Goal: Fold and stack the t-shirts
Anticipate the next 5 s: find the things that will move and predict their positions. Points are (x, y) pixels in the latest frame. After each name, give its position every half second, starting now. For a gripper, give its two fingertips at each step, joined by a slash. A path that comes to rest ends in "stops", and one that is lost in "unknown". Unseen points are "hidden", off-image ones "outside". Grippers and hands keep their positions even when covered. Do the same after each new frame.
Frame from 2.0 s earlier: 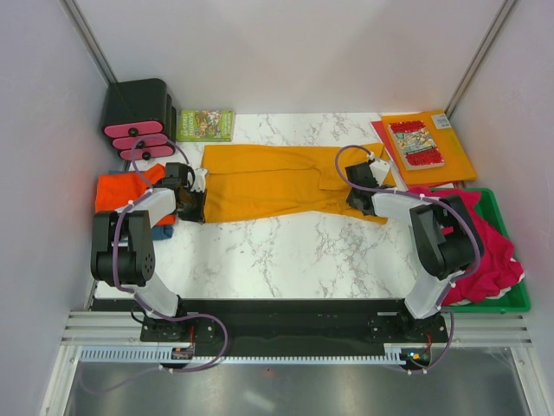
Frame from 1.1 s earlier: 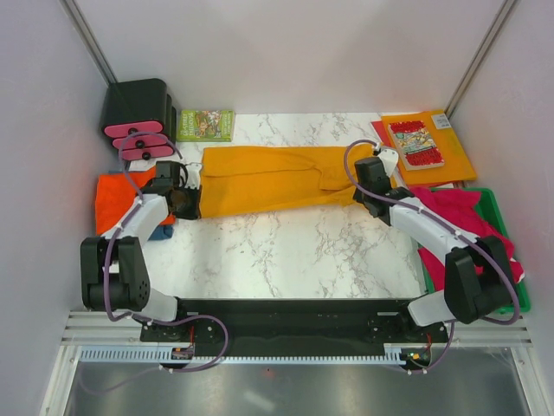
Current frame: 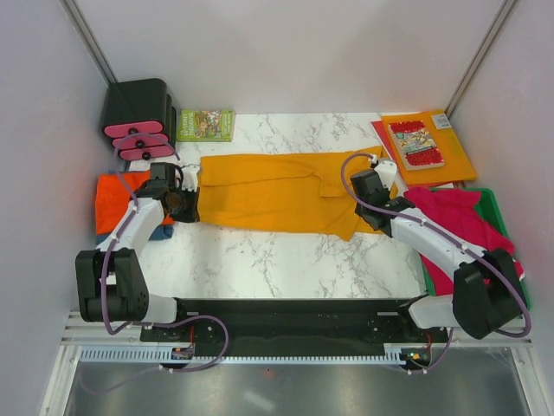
robot's right gripper: (366, 206)/(370, 206) (358, 223)/(366, 225) (355, 211)/(362, 213) (351, 213)/(359, 216) (354, 213)/(359, 215) (356, 215)/(356, 215) (355, 216)/(355, 216) (352, 205)/(352, 205) stops

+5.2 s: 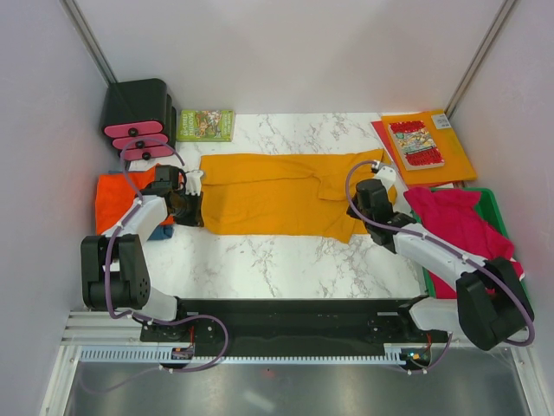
yellow t-shirt: (298, 194) (298, 194) (298, 194) (298, 194) (296, 195) (293, 202) (293, 206) (292, 202) (290, 200) (287, 198) (286, 196)
robot's left gripper: (203, 224)/(203, 224) (203, 224)/(203, 224) (203, 224)/(203, 224) (203, 225)/(203, 225) (198, 220)/(198, 220) (190, 229)/(190, 229) (193, 241)/(193, 241) (192, 228)/(192, 228) (194, 215)/(194, 215) (192, 211)/(192, 211) (191, 209)/(191, 209)
robot's right gripper: (352, 202)/(352, 202) (350, 208)/(362, 211) (352, 201)/(364, 204) (359, 202)/(359, 202) (365, 207)/(365, 207) (369, 230)/(369, 230) (362, 247)/(362, 247) (355, 232)/(355, 232) (368, 201)/(368, 201) (361, 178)/(361, 178) (360, 169)/(360, 169)

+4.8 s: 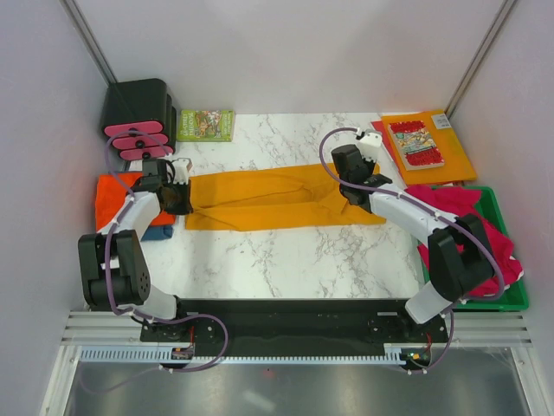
robot's left gripper: (192, 210)/(192, 210) (191, 206)/(191, 206) (190, 208)/(190, 208) (187, 208)/(193, 208) (188, 190)/(194, 191) (199, 210)/(203, 210) (197, 203)/(202, 204) (201, 190)/(207, 191) (208, 210)/(213, 210) (208, 210)/(213, 210) (205, 205)/(212, 206)
robot's right gripper: (360, 172)/(360, 172) (357, 168)/(357, 168) (359, 164)/(359, 164) (352, 164)/(359, 166) (335, 169)/(335, 169) (339, 193)/(339, 193) (337, 193)/(337, 193) (344, 184)/(344, 184) (346, 193)/(346, 193) (332, 176)/(332, 176) (329, 169)/(330, 169)

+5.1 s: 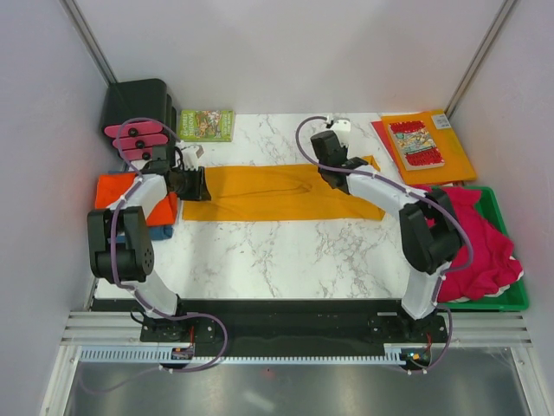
yellow t-shirt: (284, 192) (284, 192) (284, 194) (285, 196) (285, 198) (285, 198) (285, 198) (286, 197) (292, 202) stops
robot's left gripper: (204, 198)/(211, 198) (202, 194)/(207, 194) (212, 203)/(216, 205) (234, 232)/(237, 235) (249, 217)/(252, 221) (224, 206)/(227, 207) (215, 207)/(218, 209) (232, 233)/(234, 236) (252, 259)/(254, 262) (238, 220)/(241, 223) (241, 217)/(243, 219)
robot's right gripper: (331, 164)/(333, 164) (334, 198)/(334, 198) (348, 180)/(348, 180) (334, 156)/(335, 157) (333, 152)/(340, 154) (357, 181)/(357, 181) (356, 178)/(358, 179) (343, 158)/(345, 158) (319, 152)/(325, 154) (336, 136)/(346, 139) (316, 244)/(316, 244)

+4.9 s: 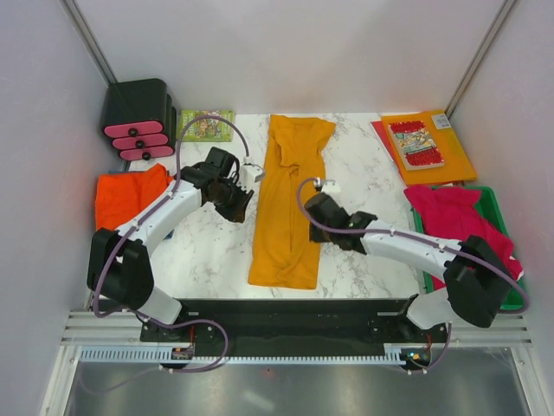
robot's left gripper: (241, 218)/(243, 220) (236, 217)/(238, 219) (235, 216)/(238, 218) (234, 216)/(236, 218) (219, 202)/(223, 204) (189, 201)/(198, 201) (194, 200)/(219, 205) (188, 197)/(214, 201) (188, 197)/(214, 201) (206, 159)/(234, 160) (249, 230)/(275, 229)
robot's right gripper: (313, 230)/(313, 230) (305, 257)/(305, 257) (313, 270)/(313, 270) (320, 272)/(321, 272) (308, 230)/(324, 229) (317, 184)/(337, 181) (311, 178)/(332, 176) (345, 188)/(366, 190) (339, 205)/(358, 206) (336, 212)/(356, 212) (349, 213)/(369, 215)

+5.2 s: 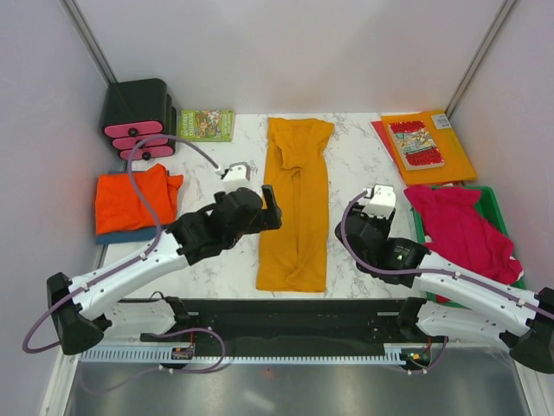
robot's left gripper: (248, 215)/(278, 211) (227, 251)/(254, 239) (241, 274)/(263, 268) (244, 285)/(260, 283) (253, 284)/(259, 284) (267, 284)/(267, 284) (267, 284)/(267, 284) (266, 284)/(266, 284) (265, 285)/(265, 285) (259, 289)/(259, 289) (250, 285)/(250, 285)
robot's right gripper: (353, 215)/(373, 217) (354, 218)/(374, 221) (351, 225)/(371, 227) (340, 233)/(359, 234) (335, 242)/(353, 242) (331, 256)/(351, 256) (320, 276)/(337, 277) (319, 283)/(333, 284) (326, 286)/(326, 286) stops

